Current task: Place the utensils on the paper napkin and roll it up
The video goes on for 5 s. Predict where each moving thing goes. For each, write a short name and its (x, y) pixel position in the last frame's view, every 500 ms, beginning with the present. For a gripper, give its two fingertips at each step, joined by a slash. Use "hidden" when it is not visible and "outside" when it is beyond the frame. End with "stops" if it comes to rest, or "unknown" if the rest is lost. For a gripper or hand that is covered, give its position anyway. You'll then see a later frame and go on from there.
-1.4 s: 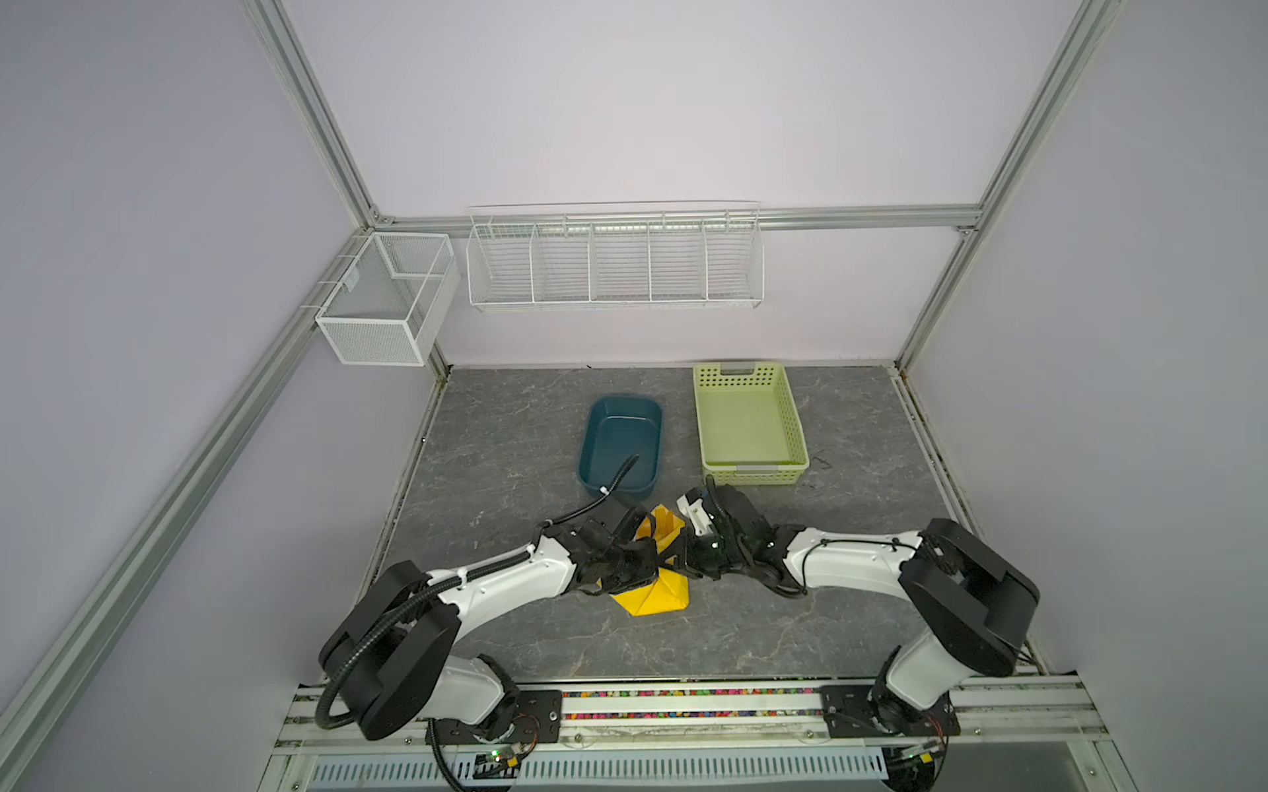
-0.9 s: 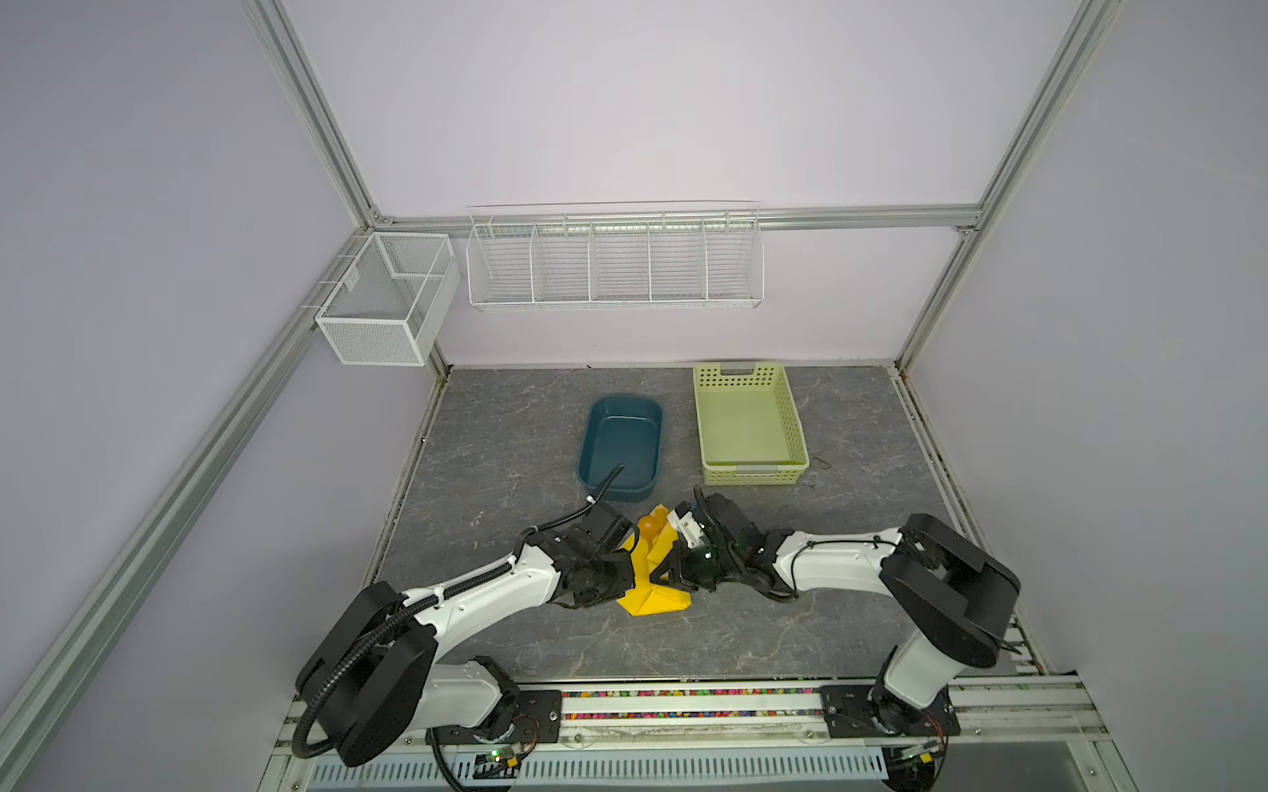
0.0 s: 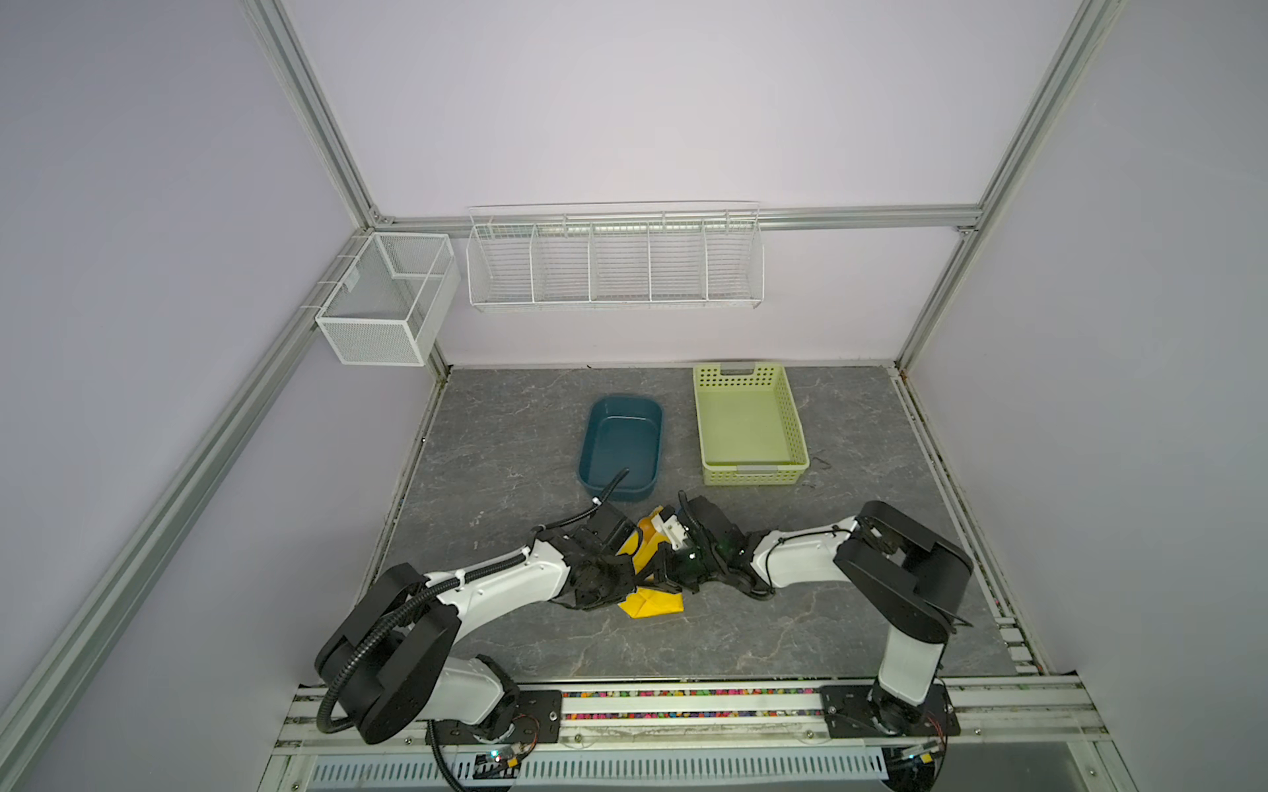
left gripper: (630, 594)/(634, 586) (629, 594)/(633, 586) (629, 594)/(633, 586) (628, 594)/(632, 586) (624, 584)/(628, 577) (628, 585)/(632, 577) (632, 586)/(636, 578) (632, 586)/(636, 578) (632, 586)/(636, 578) (652, 576)/(656, 568) (650, 596)/(656, 588)
right gripper: (638, 584)/(636, 578) (636, 585)/(634, 579) (634, 587)/(632, 581) (632, 588)/(630, 582) (628, 590)/(626, 584) (634, 590)/(632, 584) (641, 593)/(639, 587) (653, 604)/(651, 598) (660, 614)/(658, 608) stops

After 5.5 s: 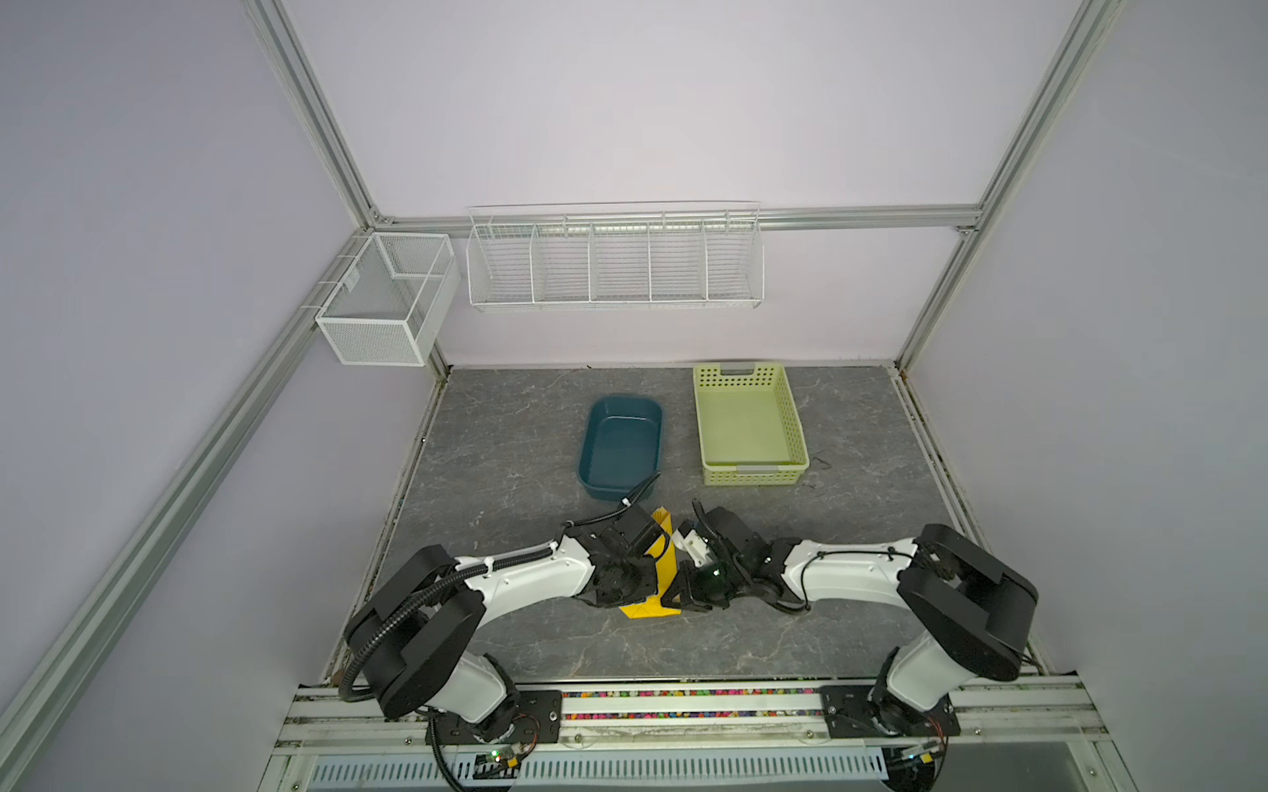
right gripper: (664, 608)/(662, 602) (672, 614)/(670, 608) (678, 612)/(676, 606) (688, 600)/(686, 594) (695, 576)/(693, 570) (673, 553)/(669, 547) (662, 548)/(658, 543) (664, 550)/(660, 544) (662, 550)/(658, 544) (663, 552)/(659, 546) (670, 559)/(666, 553)

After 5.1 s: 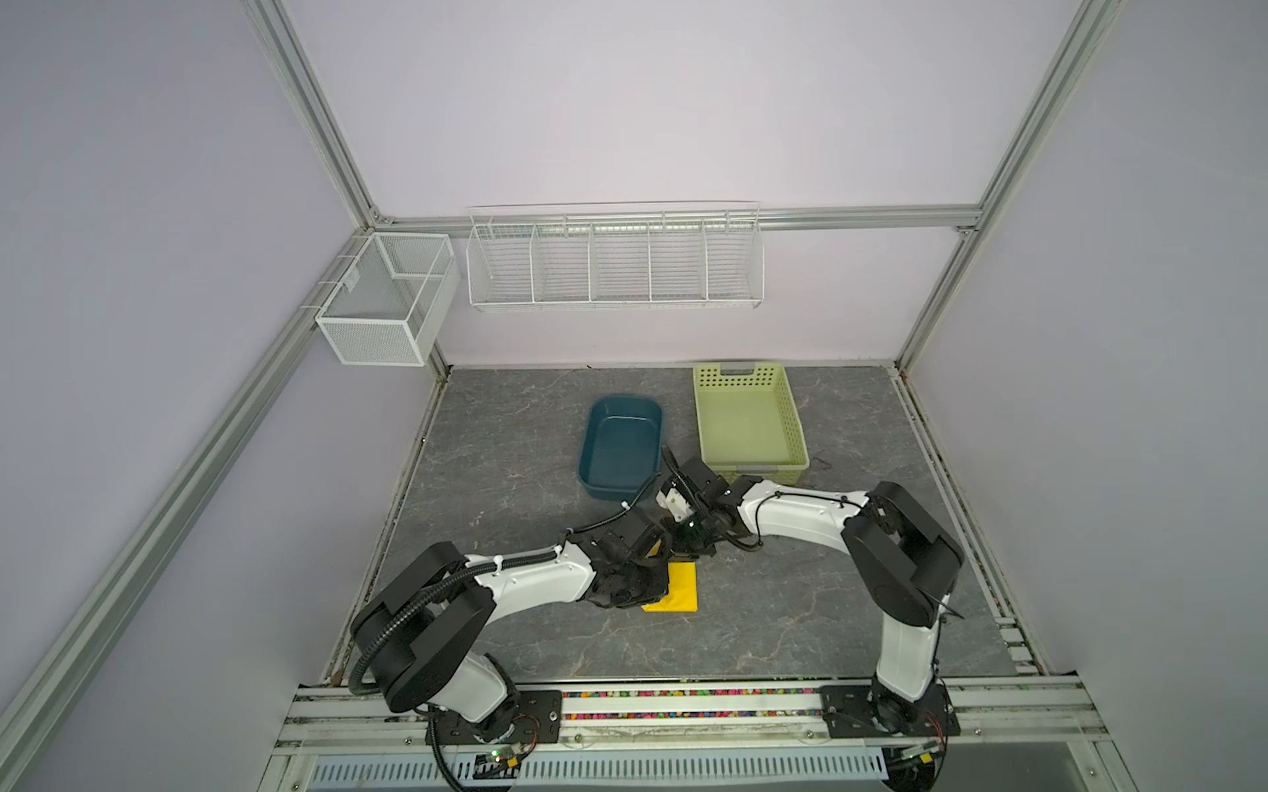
left gripper: (664, 596)/(668, 588) (664, 596)/(668, 588) (664, 596)/(668, 588) (664, 596)/(668, 588) (643, 581)/(647, 574) (616, 579)/(621, 568) (631, 566)/(635, 557) (635, 562)/(639, 554) (632, 557)/(634, 551) (626, 564)/(628, 558) (626, 566)/(628, 559)

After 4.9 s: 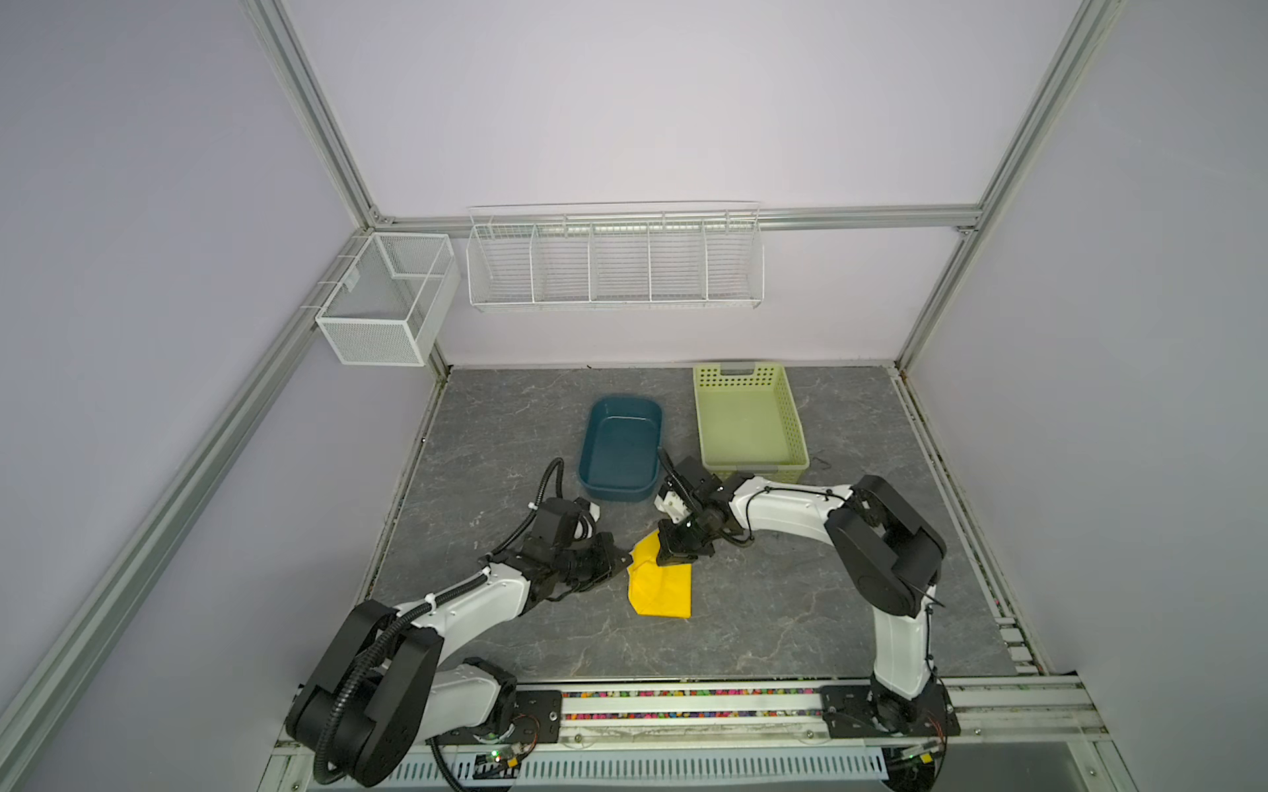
left gripper: (628, 564)/(630, 558) (614, 574)/(618, 566) (613, 576)/(617, 568) (612, 576)/(616, 568) (612, 576)/(616, 568) (622, 564)/(626, 558) (644, 564)/(646, 558) (656, 568)/(658, 562) (666, 572)/(668, 566) (674, 572)/(676, 566) (682, 572)/(684, 565)
right gripper: (660, 566)/(658, 560) (660, 568)/(656, 562) (655, 577)/(652, 571) (656, 598)/(652, 592) (660, 612)/(656, 606) (658, 614)/(654, 608) (656, 614)/(652, 608) (661, 616)/(658, 610) (666, 618)/(662, 612) (670, 618)/(667, 612) (695, 596)/(692, 590)

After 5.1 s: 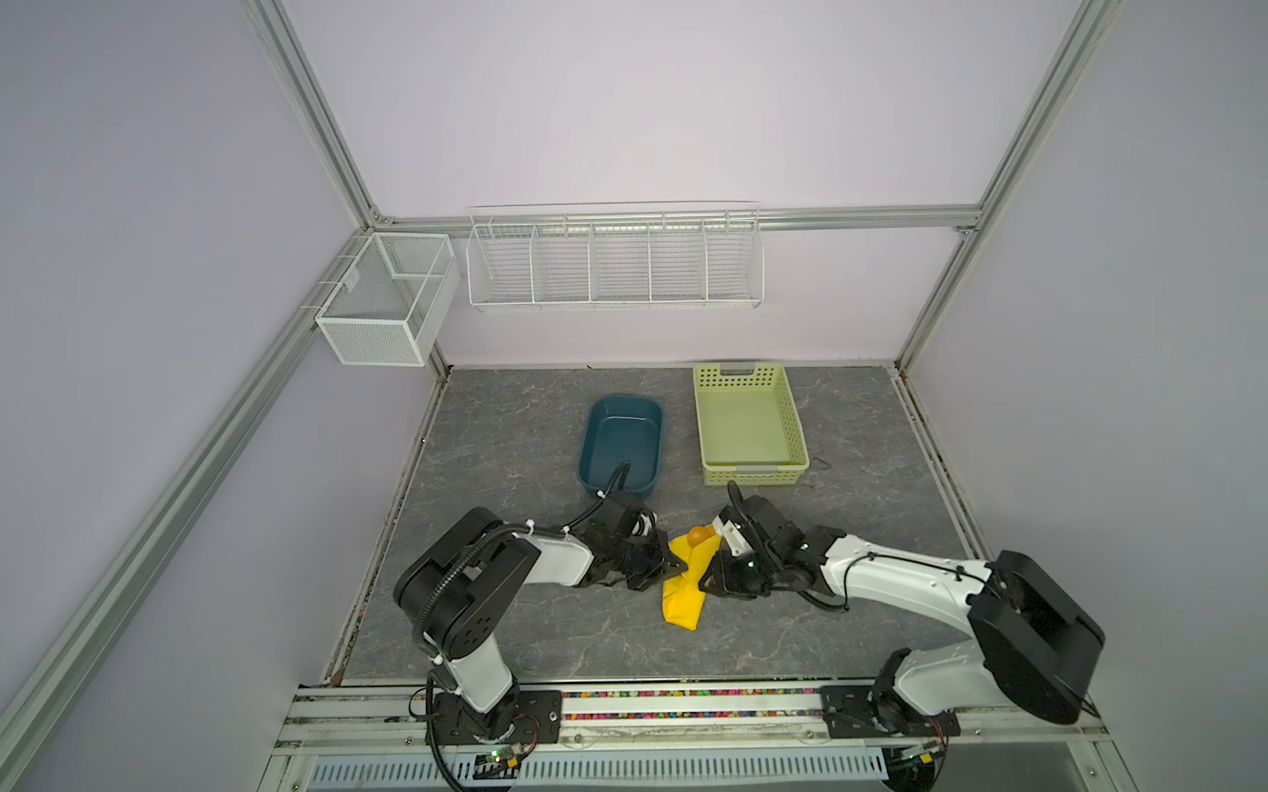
orange plastic utensil: (691, 566) (687, 565) (674, 561) (666, 560) (666, 560) (666, 560) (666, 560) (666, 560) hidden hidden hidden
right gripper: (701, 590)/(697, 584) (696, 580)/(693, 574) (682, 569)/(680, 563) (677, 563)/(675, 557) (678, 576)/(676, 570) (675, 598)/(673, 592) (674, 613)/(672, 607) (676, 620)/(674, 614) (676, 621)/(674, 615) (676, 623)/(674, 617) (691, 627)/(689, 621)

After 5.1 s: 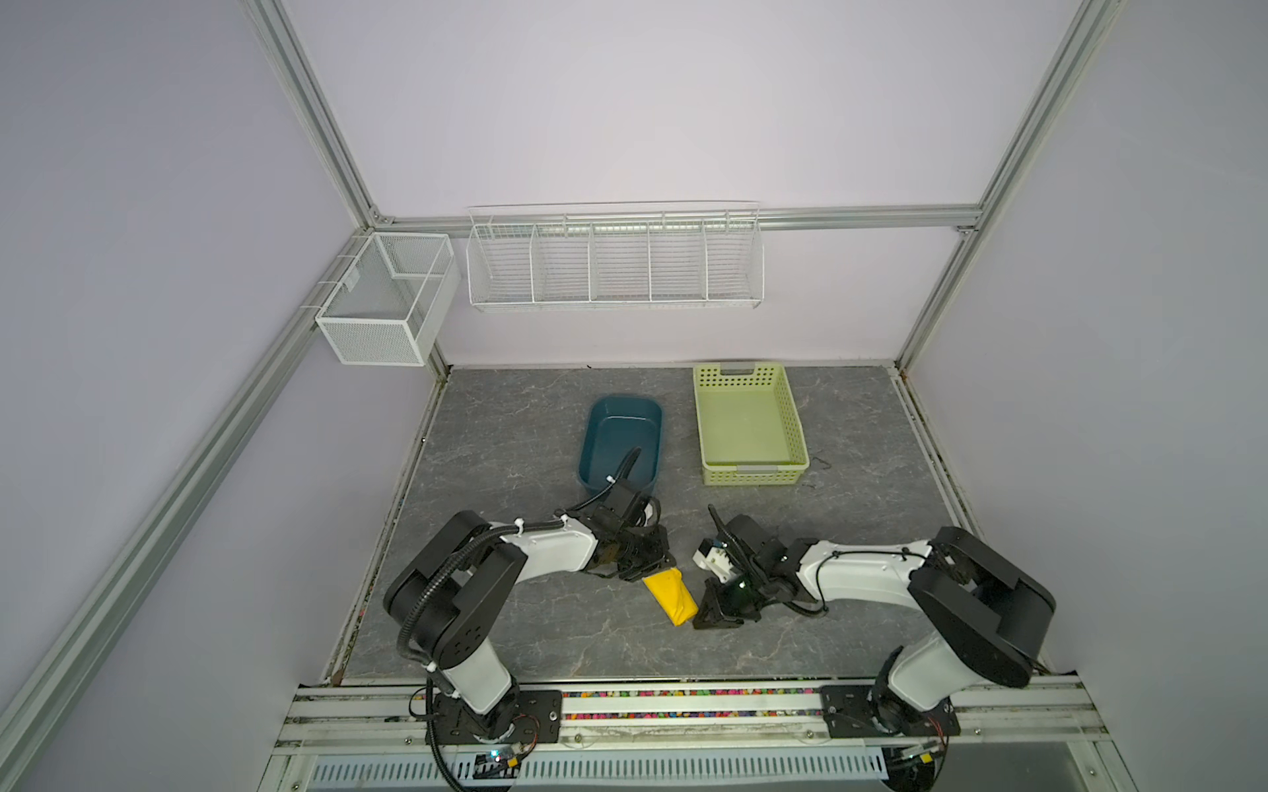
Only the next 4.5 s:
right gripper: (695, 628)/(693, 622) (693, 621)/(691, 615) (685, 614)/(683, 608) (683, 614)/(681, 608) (678, 618)/(676, 612) (671, 625)/(669, 619) (670, 624)/(668, 618) (670, 623)/(668, 617) (673, 622)/(671, 616) (697, 624)/(695, 618)

